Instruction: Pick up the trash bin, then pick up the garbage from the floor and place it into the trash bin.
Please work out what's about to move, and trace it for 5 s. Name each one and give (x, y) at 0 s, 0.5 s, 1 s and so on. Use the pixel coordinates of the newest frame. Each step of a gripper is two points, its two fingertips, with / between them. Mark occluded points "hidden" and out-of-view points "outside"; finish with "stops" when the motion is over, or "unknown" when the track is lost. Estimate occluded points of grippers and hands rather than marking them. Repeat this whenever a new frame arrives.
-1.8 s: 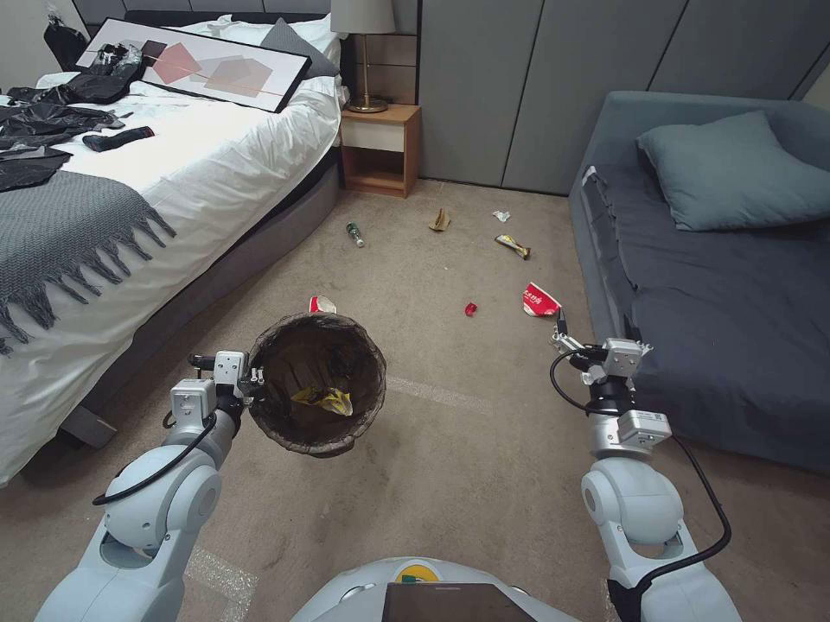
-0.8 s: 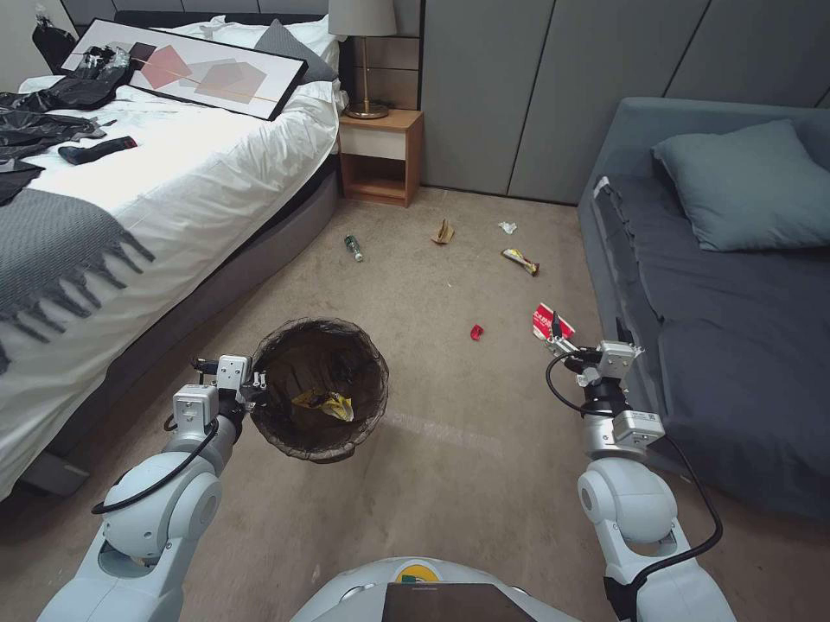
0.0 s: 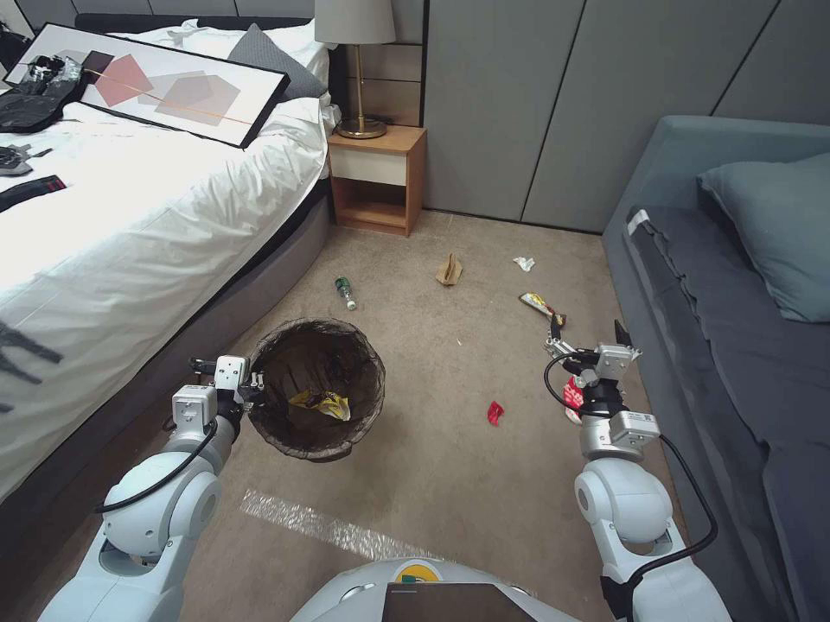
small red wrapper: (495, 413) (498, 431) (498, 433) (498, 433) (498, 433) hidden (498, 433) stops
flattened red paper cup: (589, 402) (597, 421) stops
robot's right gripper: (616, 322)/(556, 315) (602, 327)/(544, 321) (535, 339)/(490, 337) (509, 351)/(469, 350) (501, 386)/(464, 383) (497, 402)/(461, 398) (513, 423)/(476, 418) (517, 432)/(480, 427) (512, 442)/(476, 437) (510, 446)/(477, 441) (509, 443)/(487, 440)

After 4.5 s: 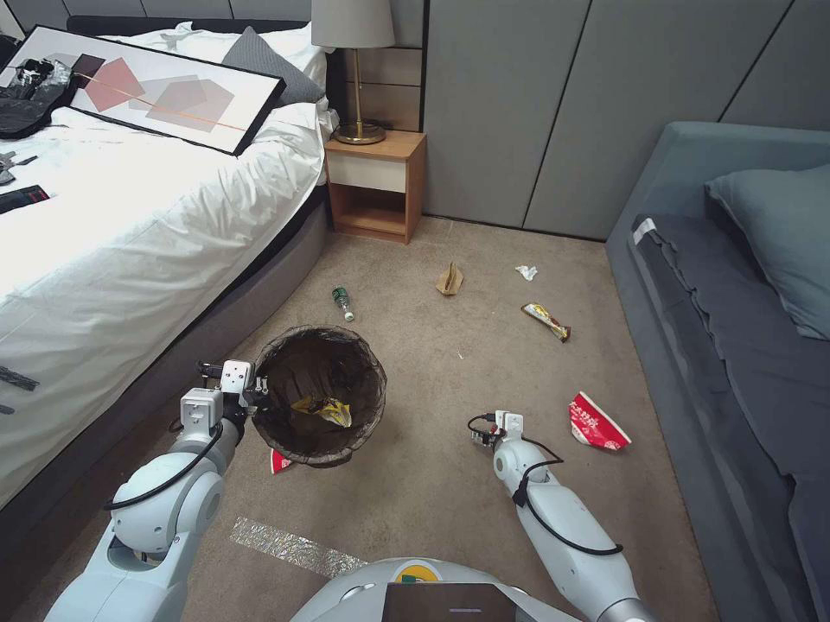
small red wrapper: (495, 433) (497, 434) (506, 428) (511, 418) (493, 356) (440, 301) (364, 303) (325, 347) (304, 374) (300, 375) (300, 411)
robot's right gripper: (510, 446)/(477, 441) (509, 443)/(487, 440) (508, 434)/(508, 434) (509, 423)/(509, 423) (508, 368)/(507, 367) (449, 309)/(449, 309) (331, 307)/(331, 307) (283, 376)/(283, 377) (304, 392)/(304, 392) (294, 390)/(291, 391) (307, 373)/(278, 385)

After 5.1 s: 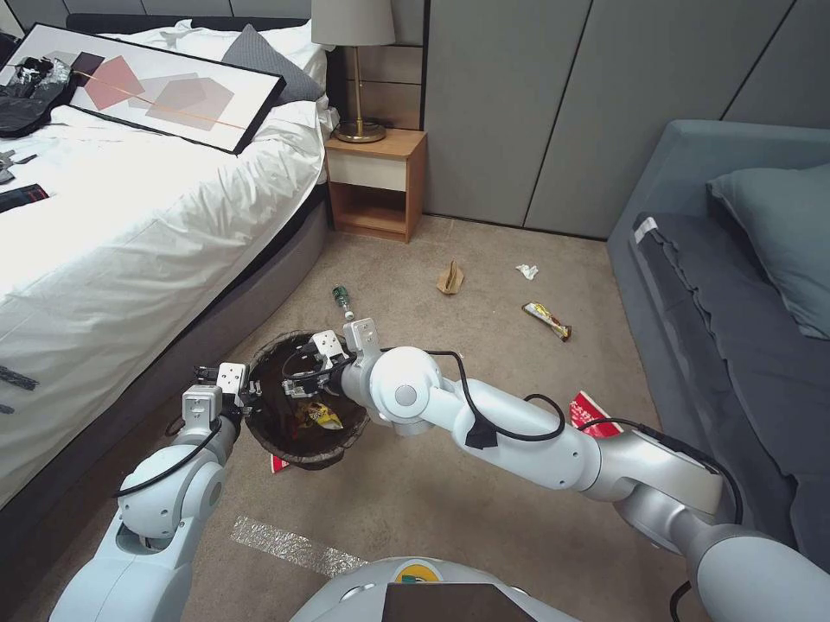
dark lined trash bin: (309, 399) (306, 397) (311, 398) (317, 400) (326, 404) stops
small red wrapper: (301, 420) (297, 421) (301, 423) (305, 426) (316, 432) stops
flattened red paper cup: (598, 424) hidden hidden (598, 424) (598, 424) (576, 410) (534, 391) (517, 384) (521, 396) (527, 416) (536, 442)
crumpled yellow wrapper: (319, 415) (319, 412) (325, 414) (332, 416) (343, 420) stops
robot's left gripper: (258, 367)/(259, 367) (257, 365)/(257, 365) (260, 364)/(261, 364) (266, 365)/(267, 365) (277, 369)/(277, 369) stops
robot's right gripper: (313, 369)/(277, 383) (346, 317)/(297, 330) (544, 246)/(495, 244) (663, 309)/(598, 304) (687, 346)/(617, 334) (673, 342)/(605, 329) (672, 344)/(606, 332) (669, 347)/(603, 334) (660, 347)/(595, 335) stops

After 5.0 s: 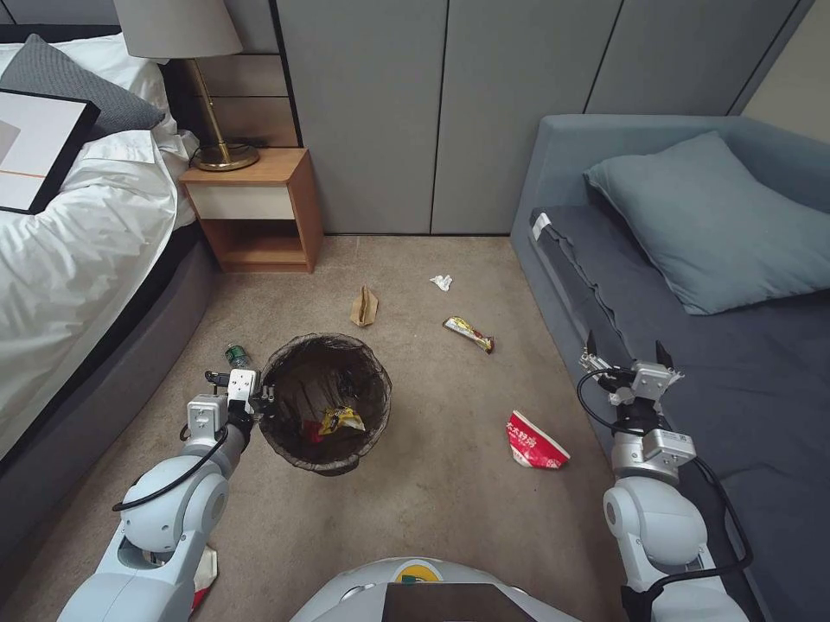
flattened red paper cup: (536, 442) (536, 445) (536, 446) (536, 446) (536, 446) (534, 446) (530, 451) (526, 453) (525, 443) (520, 383) (481, 320)
robot's right gripper: (659, 343)/(595, 332) (671, 344)/(604, 329) (630, 322)/(573, 314) (534, 360)/(495, 360) (524, 406)/(488, 406) (540, 427)/(502, 430) (537, 446)/(509, 448) (523, 444)/(516, 444) (522, 432)/(522, 432) (523, 374)/(523, 374) (481, 296)/(481, 296)

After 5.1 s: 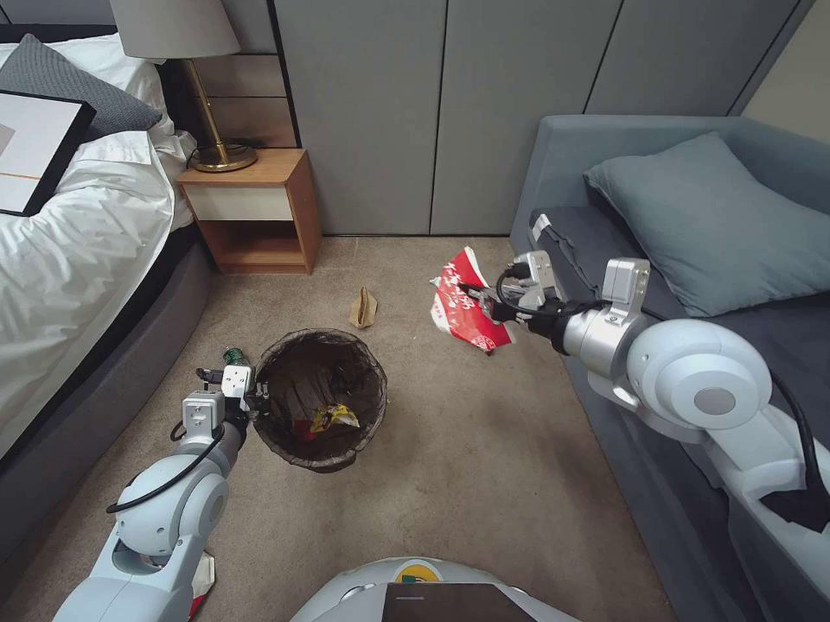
flattened red paper cup: (467, 305) (363, 301) (347, 345) (334, 372) (319, 389) (294, 425) (293, 425) (300, 422) (303, 426) stops
robot's right gripper: (465, 286)/(464, 286) (355, 286)/(355, 286) (332, 331)/(332, 331) (308, 366)/(308, 366) (303, 375)/(300, 376) (327, 368)/(298, 379) (364, 288)/(319, 299) (580, 215)/(526, 216) (664, 295)/(596, 291) (643, 345)/(582, 335) (628, 337)/(571, 327)

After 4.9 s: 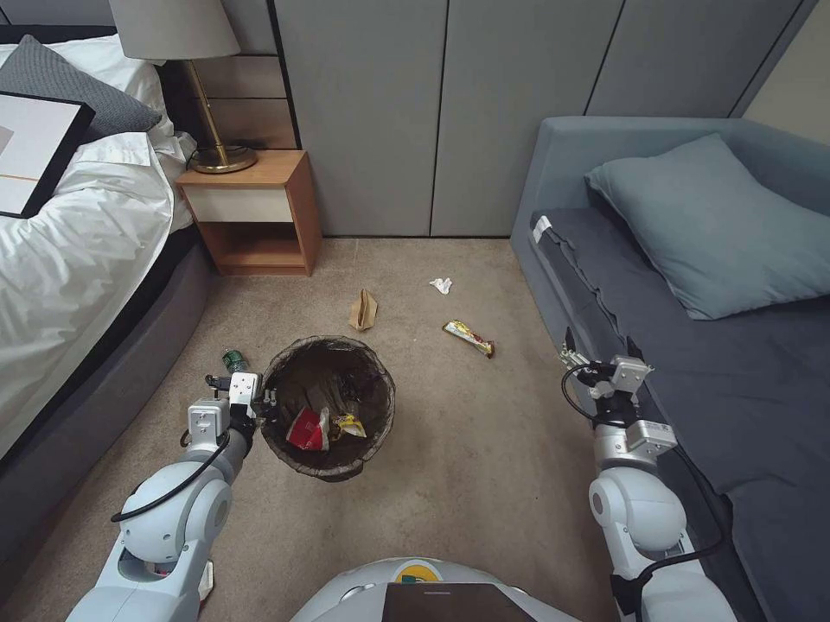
robot's right gripper: (630, 338)/(572, 328) (631, 336)/(573, 326) (631, 340)/(573, 329) (630, 341)/(573, 330) (629, 342)/(572, 331) (629, 342)/(572, 331) (627, 343)/(570, 332) (627, 344)/(570, 333) (620, 340)/(563, 331) (538, 370)/(494, 371) (493, 412)/(456, 416)

